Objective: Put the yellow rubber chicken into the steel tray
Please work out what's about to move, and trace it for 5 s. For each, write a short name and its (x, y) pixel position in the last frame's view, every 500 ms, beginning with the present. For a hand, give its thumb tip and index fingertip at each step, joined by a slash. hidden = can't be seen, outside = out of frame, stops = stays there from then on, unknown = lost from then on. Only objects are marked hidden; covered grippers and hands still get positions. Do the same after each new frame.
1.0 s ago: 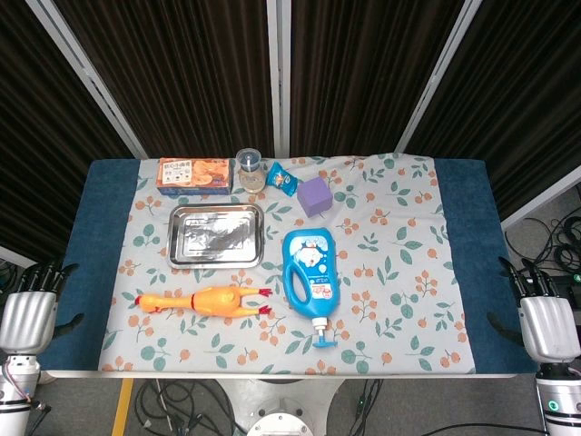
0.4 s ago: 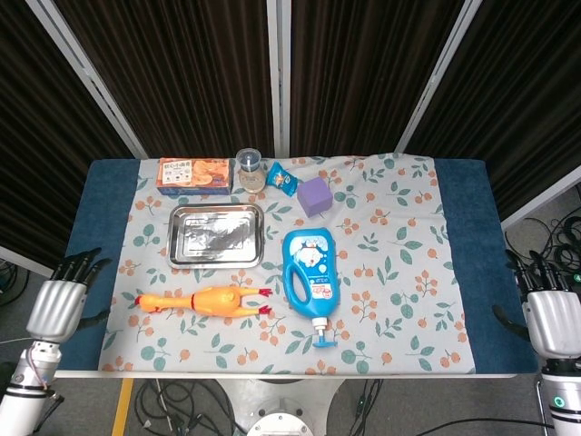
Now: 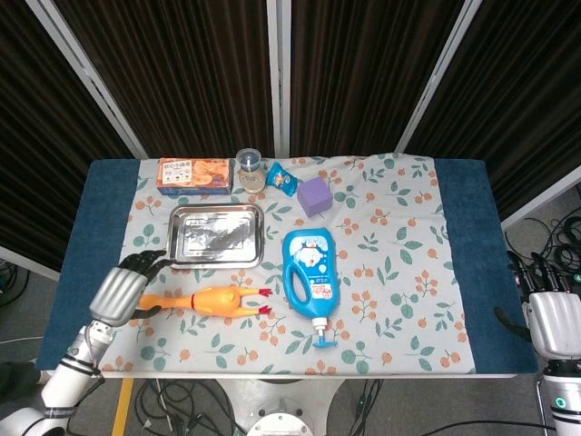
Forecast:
yellow rubber chicken: (208, 302) (208, 302) (208, 302) (208, 301) (209, 295) (212, 280) (247, 275) (267, 259) (278, 266) (279, 271) (279, 273)
left robot hand: (160, 308)/(174, 262) (182, 312)/(195, 278) (184, 314)/(192, 290) (185, 310)/(187, 295) (186, 309)/(185, 296) (177, 301)/(184, 286) (214, 288)/(220, 272) (244, 271)/(244, 258) (255, 280)/(257, 264) (255, 285)/(259, 269) (256, 288)/(259, 270)
right robot hand: (496, 308)/(508, 253) (496, 309)/(508, 254) (496, 310)/(509, 255) (496, 310)/(509, 255) (493, 310)/(506, 253) (467, 296)/(471, 240) (401, 299)/(388, 243) (344, 287)/(314, 242) (316, 279)/(279, 237) (309, 279)/(275, 241) (306, 279)/(277, 249)

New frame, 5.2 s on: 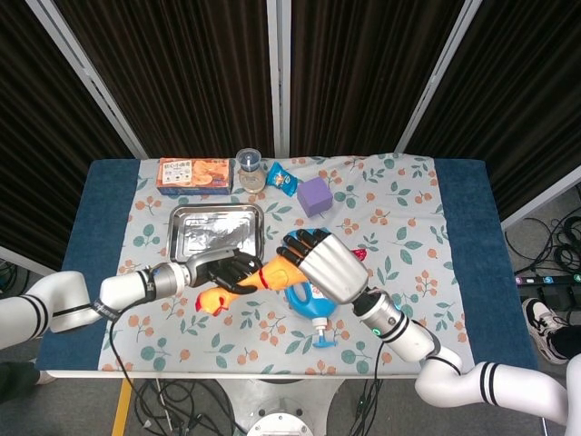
yellow rubber chicken: (280, 274) (282, 275) (281, 272) (277, 271) (276, 273) (278, 274) (270, 268) (248, 247) (222, 225) (214, 227) (213, 227)
left robot hand: (256, 289)/(260, 271) (258, 288)/(261, 270) (257, 286)/(261, 269) (256, 285)/(259, 269) (255, 289)/(258, 271) (254, 287)/(257, 270) (247, 282)/(249, 266) (224, 259)/(225, 244) (199, 235)/(198, 221) (187, 231)/(194, 209) (177, 237)/(178, 193)
right robot hand: (304, 278)/(278, 252) (307, 279)/(278, 249) (305, 280)/(265, 237) (299, 276)/(264, 242) (297, 275)/(271, 251) (301, 279)/(271, 248) (322, 279)/(292, 230) (380, 278)/(362, 218) (418, 279)/(410, 215) (426, 280)/(424, 215) (447, 281)/(449, 215)

